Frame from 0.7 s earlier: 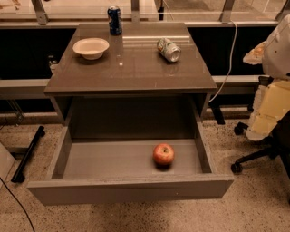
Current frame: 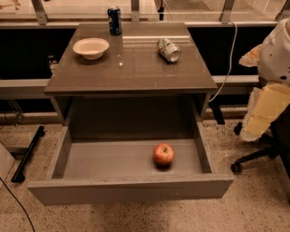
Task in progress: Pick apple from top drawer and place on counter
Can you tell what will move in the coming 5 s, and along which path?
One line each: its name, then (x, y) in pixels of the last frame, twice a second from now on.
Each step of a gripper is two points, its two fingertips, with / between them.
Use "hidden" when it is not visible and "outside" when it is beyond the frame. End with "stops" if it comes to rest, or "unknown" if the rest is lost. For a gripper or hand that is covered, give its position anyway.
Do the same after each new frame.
robot gripper: (247, 138)/(241, 62) (237, 140)/(233, 72) (227, 143)/(226, 82) (216, 146)/(219, 91) (202, 149)/(212, 100) (187, 152)/(201, 109) (173, 155)/(189, 118) (162, 160)/(179, 127) (156, 162)/(170, 136) (156, 162)/(164, 144) (160, 159)/(165, 145)

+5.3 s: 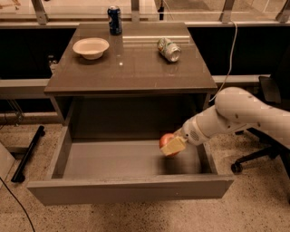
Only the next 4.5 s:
red apple: (170, 145) (179, 123) (187, 95) (190, 85) (186, 84) (170, 75) (154, 68) (143, 64) (135, 63) (134, 64)
robot gripper: (164, 152)/(169, 137) (172, 131)/(176, 115) (181, 105)/(184, 88) (183, 94)/(186, 78) (179, 93)/(183, 77) (163, 83)/(167, 68) (147, 75)/(152, 61) (136, 70)/(142, 57) (128, 68)/(134, 56) (126, 69)/(132, 57)

